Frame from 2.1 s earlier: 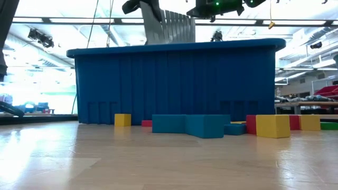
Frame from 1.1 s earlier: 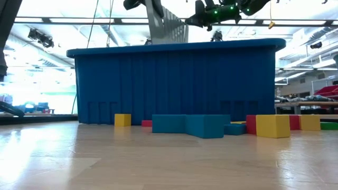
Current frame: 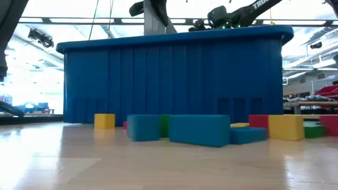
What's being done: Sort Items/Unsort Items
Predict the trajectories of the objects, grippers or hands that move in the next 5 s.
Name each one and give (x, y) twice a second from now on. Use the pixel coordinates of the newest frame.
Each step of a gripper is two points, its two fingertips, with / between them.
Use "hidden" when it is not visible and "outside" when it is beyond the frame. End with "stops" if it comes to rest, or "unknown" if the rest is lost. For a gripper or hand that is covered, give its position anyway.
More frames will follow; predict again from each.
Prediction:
gray slotted divider: (161, 50) (162, 51) (164, 57) (165, 58) (163, 45) (162, 52) (162, 55) (161, 57) hidden hidden hidden
teal rectangular block: (144, 128) (133, 128) stops
flat teal block: (246, 135) (254, 138) stops
flat green block: (313, 131) (320, 132) stops
robot's left gripper: (167, 24)/(167, 24) (169, 27)/(169, 27) (173, 38)/(173, 37) (175, 39)/(176, 39) (170, 21)/(174, 19) (162, 11)/(164, 10) outside outside outside outside (159, 11)/(159, 11)
robot's right gripper: (181, 51)/(181, 51) (183, 40)/(183, 40) (183, 38)/(183, 39) (187, 29)/(187, 30) (190, 28)/(190, 28) (177, 25)/(177, 25) (163, 12)/(163, 12) (158, 32)/(158, 32) (162, 49)/(162, 49) (167, 25)/(167, 25) (181, 25)/(181, 25)

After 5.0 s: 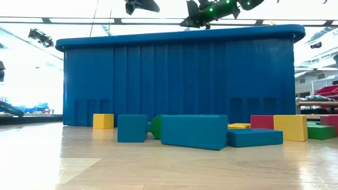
gray slotted divider: hidden hidden (140, 66) (140, 66) (140, 66) (142, 65) (145, 62) (151, 46) (160, 41) stops
robot's left gripper: (159, 11)/(159, 11) (144, 38)/(144, 38) (139, 54)/(139, 53) (132, 60)/(129, 61) (133, 76)/(127, 81) (136, 91)/(130, 97) (136, 91)/(136, 92) (138, 73)/(138, 73) (135, 70)/(135, 70) stops
robot's right gripper: (181, 25)/(181, 25) (184, 42)/(184, 42) (182, 40)/(182, 40) (180, 28)/(181, 28) (180, 24)/(181, 26) (180, 24)/(181, 26) (181, 23)/(182, 25) (192, 10)/(193, 12) (199, 17)/(200, 21) (221, 40)/(222, 42) (226, 42)/(226, 46)

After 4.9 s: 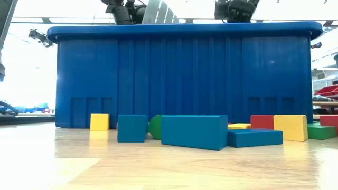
yellow cube: (100, 122) (100, 122) (100, 122) (100, 122) (98, 123) (94, 125) stops
flat red block: (126, 127) (126, 127) (126, 127) (125, 127) (123, 128) (120, 129) stops
flat yellow block: (240, 128) (240, 128) (240, 128) (240, 128) (241, 129) (247, 130) (253, 130) stops
red cube: (263, 126) (263, 126) (263, 126) (263, 126) (266, 127) (273, 127) (279, 128) (282, 128) stops
yellow cube: (290, 128) (290, 128) (290, 128) (290, 128) (296, 128) (306, 129) (311, 130) stops
yellow cube: hidden hidden hidden hidden hidden (223, 125) (230, 125) stops
flat green block: (320, 132) (320, 132) (320, 132) (320, 132) (324, 132) (333, 133) (336, 134) stops
robot's left gripper: (135, 69)/(135, 69) (136, 69)/(136, 69) (135, 65)/(135, 65) (136, 59)/(136, 59) (136, 58)/(136, 58) (135, 54)/(135, 54) (135, 53)/(136, 53) (133, 54)/(134, 53) (139, 33)/(141, 31) (127, 19)/(130, 16) (112, 39)/(116, 37)
robot's right gripper: (226, 48)/(226, 51) (229, 50)/(229, 51) (229, 60)/(229, 60) (227, 56)/(227, 56) (226, 57)/(226, 57) (224, 58)/(224, 58) (222, 59)/(222, 59) (221, 57)/(221, 57) (223, 44)/(224, 43) (230, 38)/(233, 39) (230, 52)/(234, 53)

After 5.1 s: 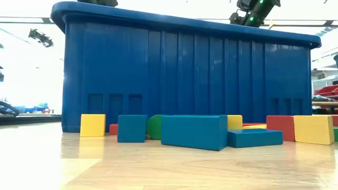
large blue plastic bin: (183, 71) (187, 72) (190, 73) (193, 73) (192, 70) (192, 68) (199, 70) (194, 75) (187, 82) (179, 89) (178, 89)
teal rectangular block: (133, 128) (133, 128) (133, 128) (132, 129) (128, 130) (125, 131) stops
teal rectangular block: (194, 132) (194, 132) (194, 132) (196, 132) (203, 133) (208, 134) stops
flat teal block: (254, 138) (254, 138) (254, 138) (255, 138) (258, 139) (261, 139) stops
green cylinder block: (160, 127) (160, 127) (160, 127) (160, 127) (165, 128) (169, 129) stops
flat red block: (120, 129) (120, 129) (120, 129) (123, 130) (138, 131) (151, 132) stops
flat yellow block: (255, 130) (255, 130) (255, 130) (257, 130) (266, 131) (274, 131) stops
red cube: (282, 128) (282, 128) (282, 128) (284, 128) (294, 129) (301, 129) stops
yellow cube: (314, 130) (314, 130) (314, 130) (317, 130) (326, 130) (334, 130) stops
yellow cube: (232, 125) (232, 125) (233, 125) (235, 125) (244, 125) (251, 126) stops
robot's left gripper: (105, 41)/(110, 39) (86, 51)/(96, 51) (94, 66)/(104, 65) (106, 63)/(114, 62) (117, 50)/(124, 47) (88, 53)/(98, 50) (92, 71)/(103, 66) (110, 63)/(118, 58) (123, 65)/(131, 61) (126, 67)/(133, 64) (125, 71)/(132, 69)
robot's right gripper: (230, 53)/(234, 54) (228, 62)/(234, 64) (233, 71)/(239, 73) (231, 75)/(235, 77) (223, 71)/(227, 74) (225, 72)/(230, 74) (226, 72)/(230, 74) (227, 71)/(231, 73) (227, 69)/(232, 71) (224, 63)/(229, 64) (223, 70)/(228, 72)

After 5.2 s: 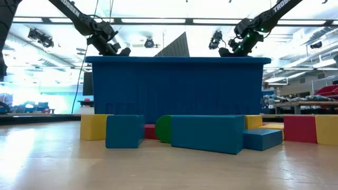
large blue plastic bin: (178, 89) (176, 90) (165, 89) (162, 89) stops
gray slotted divider: (173, 68) (171, 68) (165, 67) (163, 69) (163, 69) (163, 69) (163, 69) (163, 69) (163, 69) (162, 69) (158, 66)
robot's left gripper: (124, 71)/(130, 68) (120, 70)/(126, 69) (115, 67)/(122, 67) (111, 65)/(117, 67) (114, 52)/(120, 53) (127, 44)/(130, 43) (124, 60)/(124, 63) (123, 66)/(122, 70) (132, 54)/(134, 54) (136, 51)/(138, 50) (137, 51)/(139, 50)
robot's right gripper: (222, 69)/(227, 70) (223, 65)/(229, 65) (222, 61)/(229, 61) (209, 51)/(214, 52) (210, 57)/(211, 57) (195, 37)/(196, 38) (192, 30)/(192, 33) (189, 25)/(190, 28) (174, 22)/(174, 22) (165, 39)/(165, 39) (173, 55)/(173, 55)

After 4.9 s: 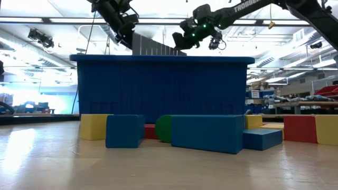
gray slotted divider: (158, 69) (156, 63) (153, 59) (153, 59) (154, 62) (160, 71) (162, 73) (163, 73) (164, 72) (163, 68) (161, 62)
robot's left gripper: (137, 51)/(139, 50) (137, 51)/(139, 50) (136, 52)/(137, 51) (138, 53)/(137, 51) (141, 69)/(141, 71) (142, 69)/(144, 71) (141, 68)/(143, 71) (143, 67)/(145, 69) stops
robot's right gripper: (173, 51)/(173, 51) (167, 51)/(167, 51) (160, 19)/(161, 20) (150, 23)/(150, 23) (146, 31)/(146, 31) (150, 49)/(150, 49) (159, 34)/(159, 34) (180, 43)/(180, 43) (173, 39)/(173, 39) (171, 59)/(171, 59) (159, 42)/(159, 42)

